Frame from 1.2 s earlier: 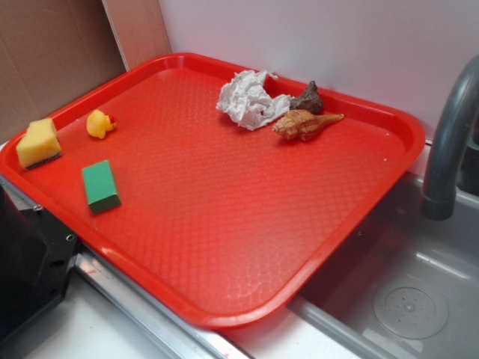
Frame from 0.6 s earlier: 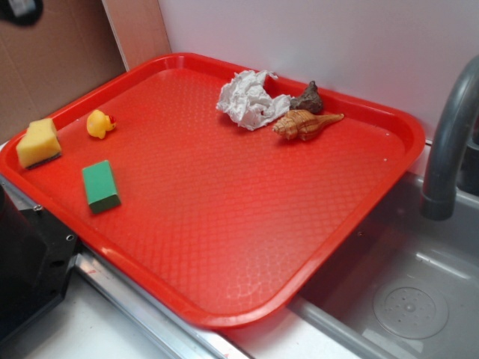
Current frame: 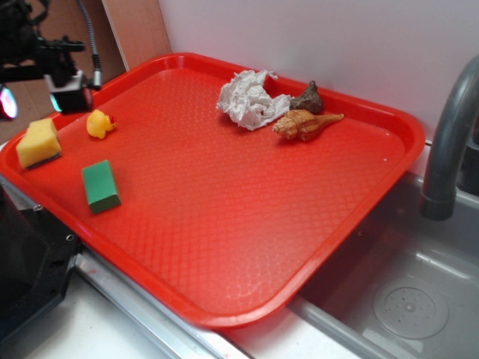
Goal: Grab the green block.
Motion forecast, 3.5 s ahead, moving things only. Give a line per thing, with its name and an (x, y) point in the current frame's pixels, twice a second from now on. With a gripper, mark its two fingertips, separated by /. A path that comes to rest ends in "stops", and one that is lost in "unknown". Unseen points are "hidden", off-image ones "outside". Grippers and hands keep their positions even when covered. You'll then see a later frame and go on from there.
green block: (101, 187) (101, 187) (101, 187) (101, 187) (99, 189) (77, 191) (83, 98) (106, 7)
robot's right gripper: (20, 126)/(82, 120) (83, 162)/(139, 146) (79, 171)/(135, 158) (86, 185)/(141, 176) (88, 196)/(137, 189) (90, 194)/(125, 197) (65, 106)/(93, 124) (131, 3)/(163, 16)

